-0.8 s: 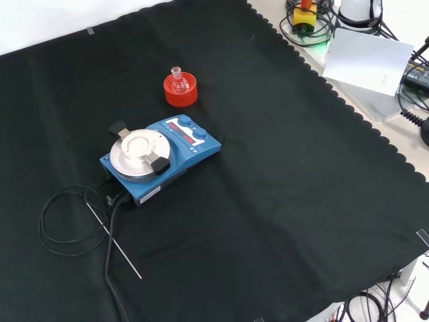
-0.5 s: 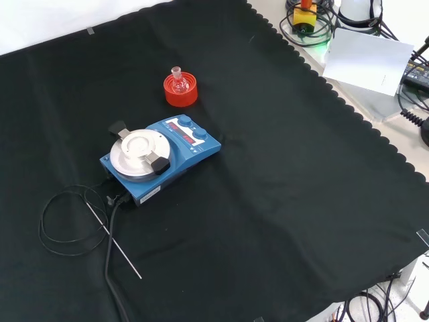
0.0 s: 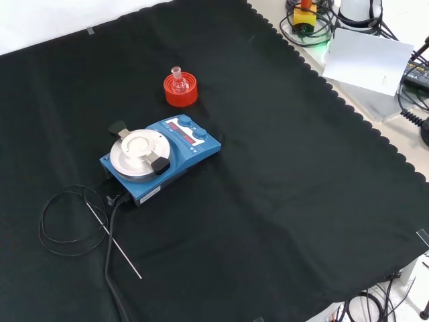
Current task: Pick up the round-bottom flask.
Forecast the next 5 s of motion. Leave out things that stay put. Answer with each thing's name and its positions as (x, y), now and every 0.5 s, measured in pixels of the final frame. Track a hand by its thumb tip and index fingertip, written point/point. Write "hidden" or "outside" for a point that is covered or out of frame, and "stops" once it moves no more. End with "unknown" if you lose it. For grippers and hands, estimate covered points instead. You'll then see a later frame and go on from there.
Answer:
round-bottom glass flask: (179, 82) (179, 82) (179, 82) (179, 82) (179, 82) (179, 82) (178, 82) (178, 82) (178, 82) (177, 80) (174, 73)
five-fingered robot hand: outside outside outside (196, 31)/(161, 24) (189, 50)/(159, 44) (185, 62)/(157, 57) (182, 68)/(155, 65) (182, 73)/(156, 71) (183, 76)/(161, 74) (183, 75)/(164, 72) (180, 68)/(162, 65)

